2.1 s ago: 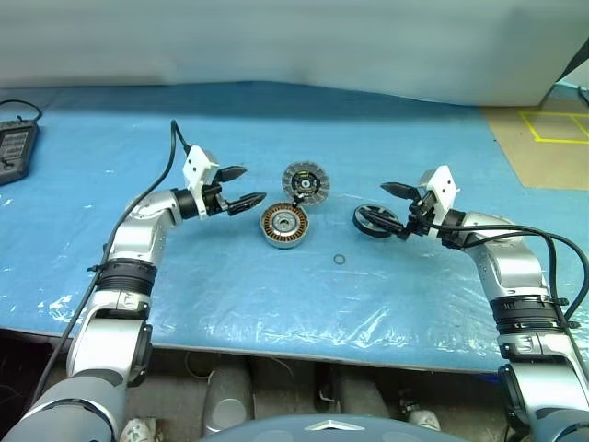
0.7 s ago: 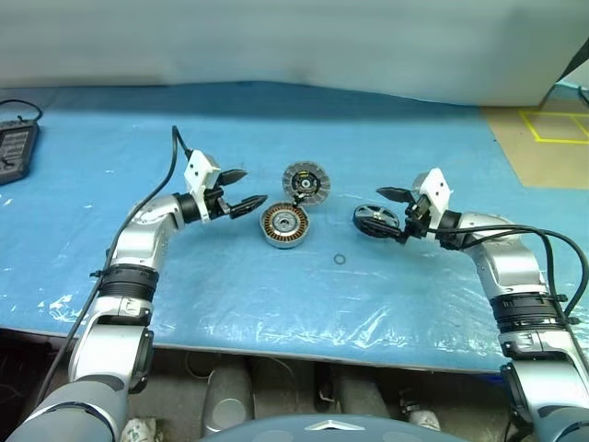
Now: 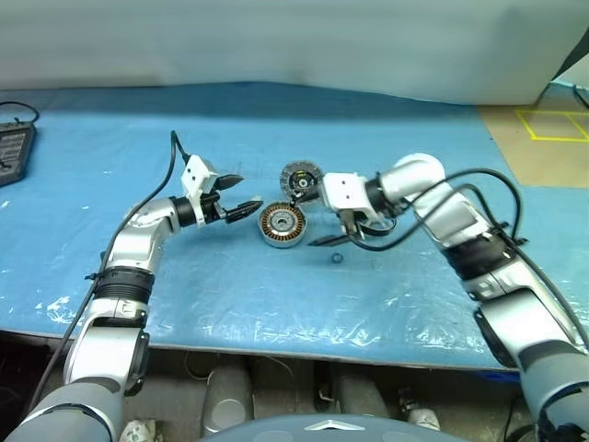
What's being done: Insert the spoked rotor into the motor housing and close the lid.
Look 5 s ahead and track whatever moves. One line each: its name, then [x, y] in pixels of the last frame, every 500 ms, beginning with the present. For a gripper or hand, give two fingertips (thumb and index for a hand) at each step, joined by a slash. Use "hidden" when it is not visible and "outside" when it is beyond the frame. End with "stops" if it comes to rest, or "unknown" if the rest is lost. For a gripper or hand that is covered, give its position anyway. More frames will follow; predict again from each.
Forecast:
round motor housing with copper coils: [283, 225] [278, 225] [277, 225] [277, 225] [277, 225] [278, 228] [278, 236] [275, 247] [271, 253] stops
round silver motor lid: [303, 182] [298, 182] [297, 181] [297, 181] [297, 182] [294, 185] [290, 190] [285, 199] [279, 203] [274, 203] [274, 203]
left gripper: [243, 179]/[263, 203] [238, 185]/[257, 211] [228, 194]/[247, 220] [225, 199]/[243, 226] [226, 198]/[245, 226] [225, 198]/[244, 225] [224, 198]/[243, 225] [221, 201]/[240, 227] [220, 203]/[239, 229] stops
right gripper: [291, 203]/[307, 244] [280, 207]/[294, 247] [274, 214]/[287, 253] [274, 217]/[286, 256] [274, 222]/[287, 258] [275, 226]/[284, 250] [278, 235]/[288, 257] [277, 245]/[289, 268] [277, 238]/[289, 267] [291, 215]/[300, 258] [331, 229]/[324, 264]

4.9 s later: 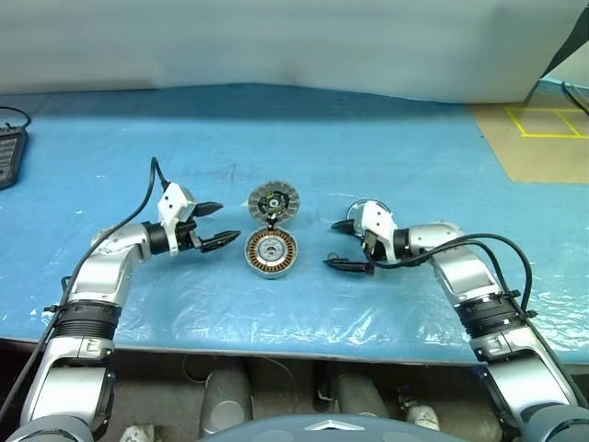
small dark ring washer: [333, 257] [333, 257] [333, 257] [333, 257] [322, 239] [282, 239] [272, 243] [271, 247] stops
left gripper: [223, 205]/[241, 232] [224, 205]/[242, 232] [224, 205]/[242, 232] [224, 205]/[242, 232] [224, 206]/[242, 233] [223, 208]/[241, 234] [221, 208]/[239, 235] [220, 210]/[239, 236] [220, 210]/[239, 236] [223, 214]/[239, 242] [222, 216]/[238, 247]
right gripper: [330, 227]/[323, 262] [335, 237]/[327, 272] [337, 248]/[333, 264] [331, 249]/[328, 263] [321, 233]/[318, 244] [279, 231]/[278, 245] [269, 236]/[269, 250] [268, 240]/[268, 253] [267, 241]/[267, 255] [264, 233]/[262, 263] [264, 239]/[264, 256]

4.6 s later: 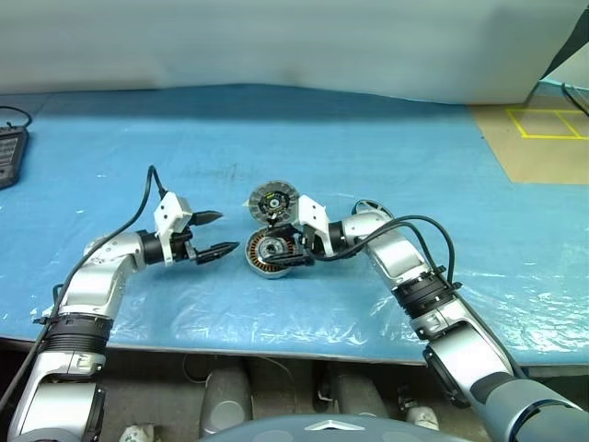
spoked rotor with black rim: [373, 217] [373, 217] [373, 217] [373, 217] [374, 217] [374, 217] [374, 218] [373, 220] [364, 221] [333, 219] [310, 222]
right gripper: [264, 234]/[263, 261] [265, 240]/[264, 255] [265, 246]/[265, 250] [267, 244]/[267, 247] [322, 212]/[321, 216] [383, 194]/[377, 207] [388, 200]/[380, 220] [382, 209]/[376, 227] [372, 214]/[367, 231] [348, 214]/[344, 227] [324, 219]/[321, 234]

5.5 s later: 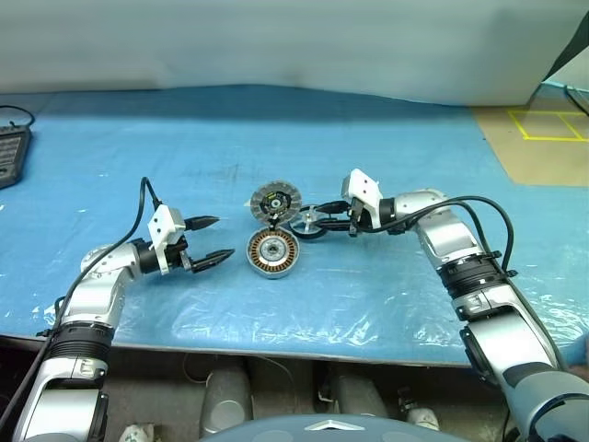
spoked rotor with black rim: [309, 222] [313, 224] [314, 224] [317, 225] [324, 225] [324, 237] [287, 235] [280, 239] [276, 245] [271, 250] [271, 250]
right gripper: [314, 209]/[313, 224] [319, 213]/[317, 228] [323, 218]/[320, 234] [328, 224]/[327, 236] [332, 225]/[331, 231] [334, 239]/[333, 243] [299, 236]/[298, 241] [292, 239]/[291, 244] [288, 241]/[287, 249] [284, 233]/[284, 256] [279, 229]/[279, 250]
human hand: [587, 339]/[569, 370] [587, 336]/[567, 368] [587, 333]/[568, 368] [587, 329]/[570, 369] [587, 329]/[572, 372] [585, 322]/[567, 371] stops

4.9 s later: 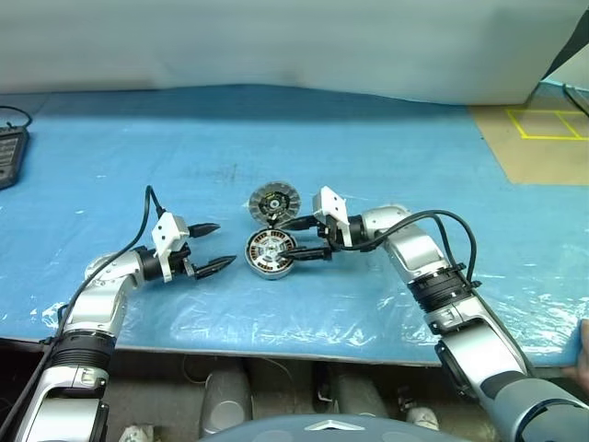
round silver motor lid: [274, 203] [273, 203] [269, 203] [270, 207] [269, 230] [269, 249] [271, 248] [271, 250] [268, 249] stops
left gripper: [220, 227]/[237, 257] [219, 225]/[236, 256] [218, 224]/[235, 255] [215, 224]/[233, 254] [214, 224]/[232, 254] [214, 225]/[231, 255] [220, 232]/[234, 264] [220, 232]/[234, 264] [217, 233]/[232, 265] stops
right gripper: [277, 227]/[278, 254] [292, 231]/[292, 234] [319, 204]/[319, 207] [278, 188]/[278, 191] [270, 218]/[270, 222] [263, 242]/[263, 246] [271, 232]/[270, 239] [268, 225]/[264, 263] [264, 226]/[261, 262] [260, 228]/[257, 261] [260, 228]/[257, 260]

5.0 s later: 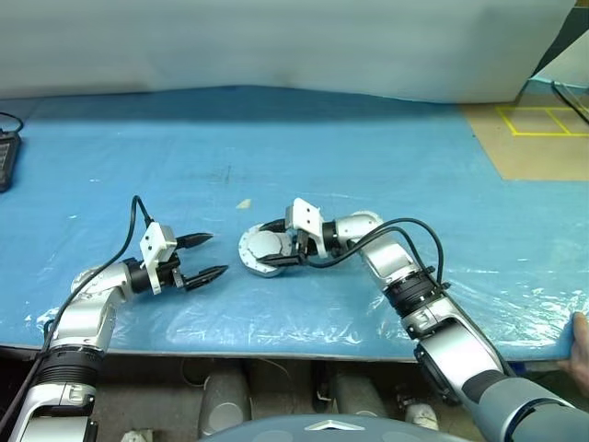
round silver motor lid: [265, 248] [269, 247] [269, 247] [269, 245] [272, 244] [273, 245] [273, 245] [269, 244] [266, 243] [279, 242] [271, 245]
left gripper: [214, 236]/[228, 267] [213, 234]/[228, 265] [225, 222]/[233, 237] [236, 239]/[238, 243] [244, 243]/[245, 245] [249, 242]/[250, 245] [251, 241]/[252, 244] [248, 241]/[249, 244] [244, 240]/[245, 243] [243, 248]/[244, 250] [241, 248]/[242, 250]
right gripper: [260, 228]/[257, 260] [262, 227]/[260, 259] [262, 227]/[260, 259] [263, 226]/[260, 257] [267, 225]/[264, 258] [273, 223]/[269, 260] [279, 226]/[276, 262] [286, 236]/[286, 257] [294, 246]/[296, 252] [284, 234]/[294, 250] [286, 235]/[294, 242]
human hand: [579, 314]/[557, 364] [581, 318]/[559, 367] [581, 319]/[559, 367] [581, 320]/[559, 369] [584, 323]/[562, 372] [586, 325]/[564, 375] [587, 327]/[565, 377] [587, 329]/[566, 378] [587, 331]/[567, 379] [587, 341]/[573, 388] [587, 341]/[572, 386]

